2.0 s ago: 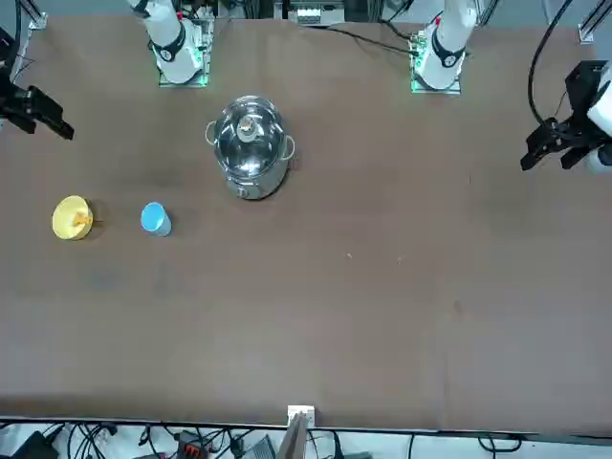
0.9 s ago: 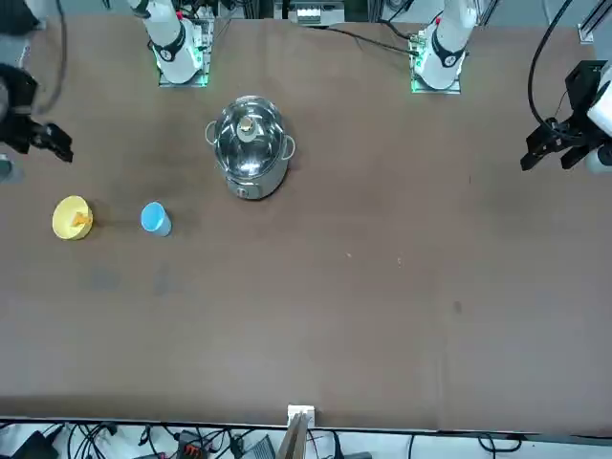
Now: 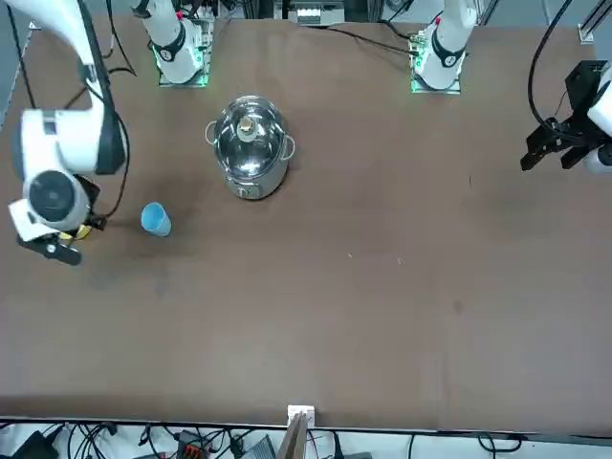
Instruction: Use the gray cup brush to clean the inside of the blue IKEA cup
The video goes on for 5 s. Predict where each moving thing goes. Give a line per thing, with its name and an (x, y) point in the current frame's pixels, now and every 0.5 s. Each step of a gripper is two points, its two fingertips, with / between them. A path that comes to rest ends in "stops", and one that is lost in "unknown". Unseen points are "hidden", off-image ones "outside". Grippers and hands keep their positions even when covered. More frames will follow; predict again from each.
left gripper: (103, 229)/(92, 222) (113, 236)/(100, 228) (99, 230)/(92, 221) (86, 224)/(83, 214) (77, 222)/(76, 213) (76, 222)/(74, 214) (75, 221)/(74, 215) (75, 221)/(74, 215) (75, 221)/(74, 215) (73, 222)/(72, 216) (65, 224)/(64, 218)

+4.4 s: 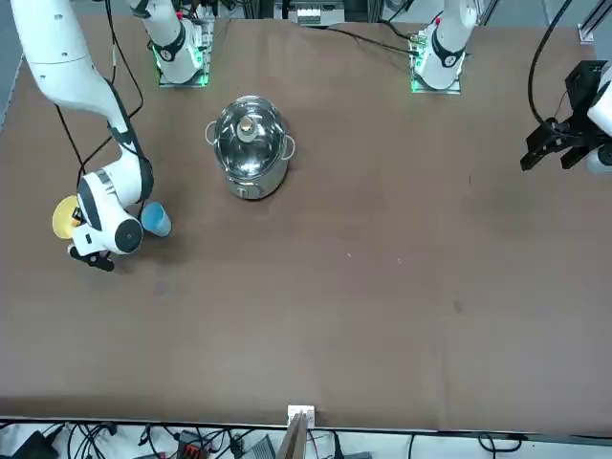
orange cup brush: (81, 220) hidden hidden hidden hidden hidden (120, 213) (136, 206) (143, 203) (144, 206) (145, 214)
left gripper: (75, 221)/(74, 215) (67, 224)/(66, 217) (59, 226)/(58, 219) (61, 230)/(58, 222) (76, 227)/(72, 222) (95, 216)/(91, 217) (113, 205)/(109, 211) (131, 197)/(128, 203) (139, 193)/(137, 199) (141, 195)/(138, 201) (143, 203)/(139, 209)

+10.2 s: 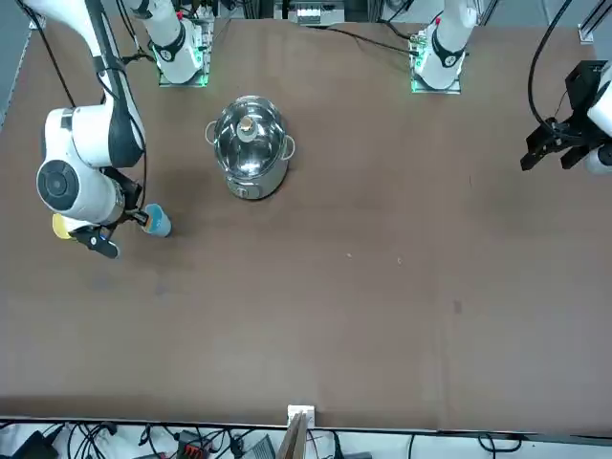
orange cup brush: (147, 221) (150, 217) (153, 213) (153, 209) (147, 211) (147, 221) (153, 220) (156, 216) (150, 211) (145, 215) (135, 226)
left gripper: (148, 218)/(144, 225) (152, 216)/(148, 223) (156, 214)/(151, 221) (157, 212)/(152, 220) (147, 214)/(143, 223) (146, 224)/(141, 232) (153, 223)/(147, 231) (157, 219)/(152, 228) (151, 218)/(146, 227) (145, 223)/(139, 232) (132, 231)/(125, 240)

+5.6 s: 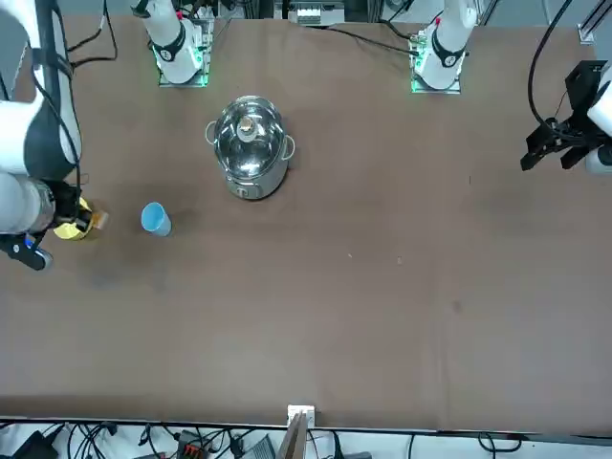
orange cup brush: (96, 220) hidden hidden hidden hidden hidden hidden hidden hidden (82, 218) (82, 218)
left gripper: (92, 221)/(85, 231) (90, 215)/(84, 224) (84, 211)/(80, 219) (75, 207)/(71, 215) (64, 198)/(60, 206) (60, 195)/(55, 204) (87, 213)/(80, 213) (113, 233)/(102, 225) (97, 223)/(82, 216) (80, 199)/(54, 194) (75, 175)/(34, 172)

